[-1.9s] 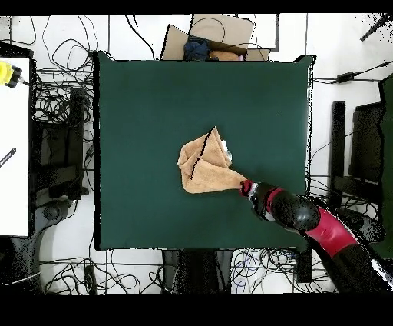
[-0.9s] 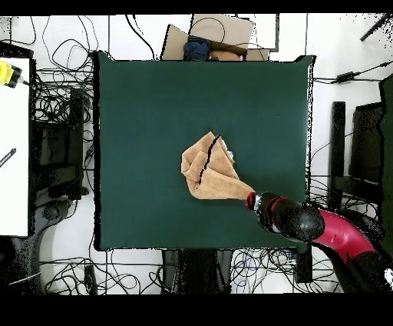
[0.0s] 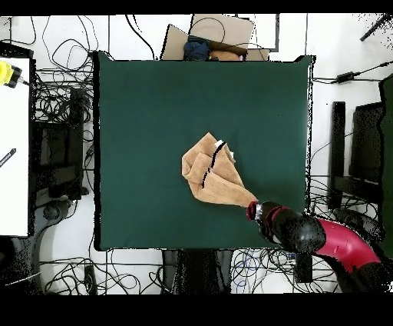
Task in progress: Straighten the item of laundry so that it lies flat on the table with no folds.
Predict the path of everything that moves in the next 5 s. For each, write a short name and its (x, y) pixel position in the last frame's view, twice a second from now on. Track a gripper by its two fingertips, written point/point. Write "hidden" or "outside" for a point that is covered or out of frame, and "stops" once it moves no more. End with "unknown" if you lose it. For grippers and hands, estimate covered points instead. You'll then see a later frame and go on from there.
tan towel: (214, 174) (214, 175) (217, 178) (223, 180) (226, 181) (225, 181) (225, 181) (225, 181) (225, 182) (225, 186) (225, 188)
gripper: (254, 204)/(254, 204) (255, 204)/(255, 204) (256, 214)/(256, 214) (260, 224)/(260, 224) (258, 226)/(258, 226) (247, 230)/(247, 230) (240, 228)/(240, 228) (235, 224)/(235, 224) (220, 225)/(220, 225) (209, 239)/(209, 239) (226, 239)/(226, 239)

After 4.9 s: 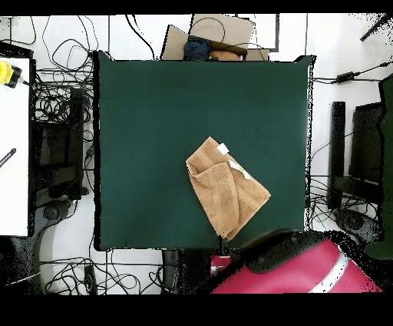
gripper: (222, 239)/(222, 239) (230, 242)/(230, 242) (233, 228)/(233, 228) (226, 223)/(226, 223) (226, 221)/(226, 221) (226, 222)/(226, 222) (227, 222)/(227, 222) (228, 219)/(228, 219) (228, 214)/(228, 214) (229, 208)/(229, 208) (231, 203)/(231, 203)

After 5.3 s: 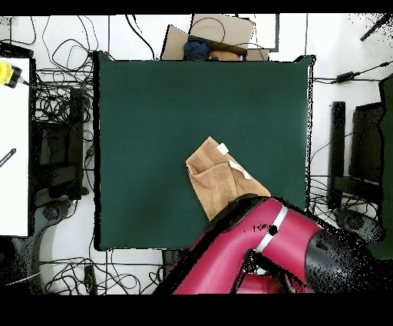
gripper: (231, 202)/(231, 202) (223, 212)/(223, 212) (208, 222)/(219, 222) (207, 223)/(218, 223) (200, 226)/(211, 226) (196, 224)/(207, 225) (200, 213)/(211, 215) (202, 200)/(213, 201) (206, 191)/(217, 192) (209, 178)/(221, 179) (213, 170)/(224, 171)

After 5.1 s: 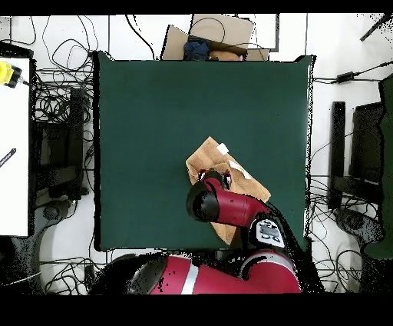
gripper: (214, 169)/(225, 170) (214, 167)/(225, 168) (209, 167)/(220, 168) (208, 166)/(218, 167) (206, 165)/(217, 167) (205, 164)/(216, 165) (210, 168)/(221, 170) (217, 168)/(227, 170) (218, 163)/(228, 165) (222, 160)/(233, 163) (223, 156)/(234, 159)

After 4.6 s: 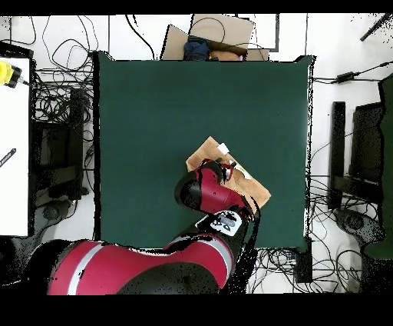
gripper: (222, 159)/(233, 162) (223, 156)/(234, 159) (227, 156)/(238, 159) (233, 152)/(244, 154) (234, 152)/(245, 154) (233, 157)/(244, 159) stops

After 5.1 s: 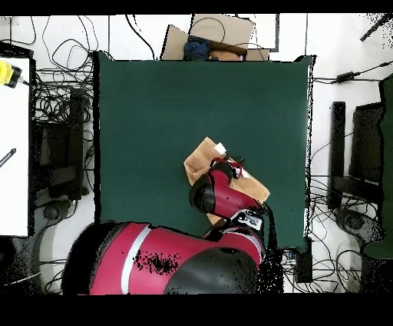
gripper: (230, 156)/(240, 158) (222, 154)/(233, 156) (221, 154)/(232, 157) (221, 153)/(232, 156) (221, 156)/(232, 158) (223, 159)/(234, 161) (223, 159)/(234, 161) (223, 158)/(233, 161) (217, 165)/(228, 168) (210, 181)/(220, 185) (209, 193)/(219, 197)

